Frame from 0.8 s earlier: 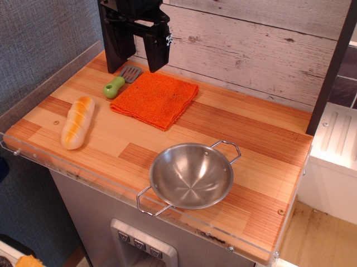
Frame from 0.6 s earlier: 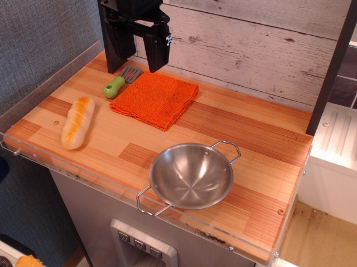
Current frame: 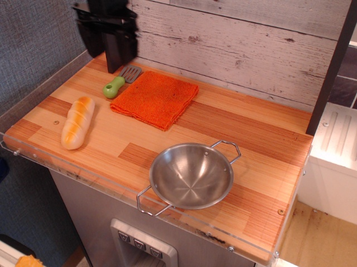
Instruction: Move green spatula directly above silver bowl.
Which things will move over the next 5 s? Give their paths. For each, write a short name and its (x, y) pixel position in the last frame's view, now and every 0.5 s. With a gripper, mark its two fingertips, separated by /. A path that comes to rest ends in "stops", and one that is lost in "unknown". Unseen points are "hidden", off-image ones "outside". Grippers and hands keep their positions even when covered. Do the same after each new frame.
green-handled spatula: (122, 81) (122, 81) (122, 81) (122, 81) (120, 81) (135, 51) (178, 39) (239, 85) (247, 109) (246, 127) (246, 127)
black robot gripper: (94, 56)/(126, 63) (82, 62)/(114, 64) (88, 76)/(117, 83) (90, 86)/(115, 94) (89, 92)/(110, 98) (103, 66)/(125, 71) (144, 56)/(165, 61) (203, 103)/(224, 111) (214, 130)/(235, 138) (202, 130)/(233, 140) (160, 82)/(197, 93)

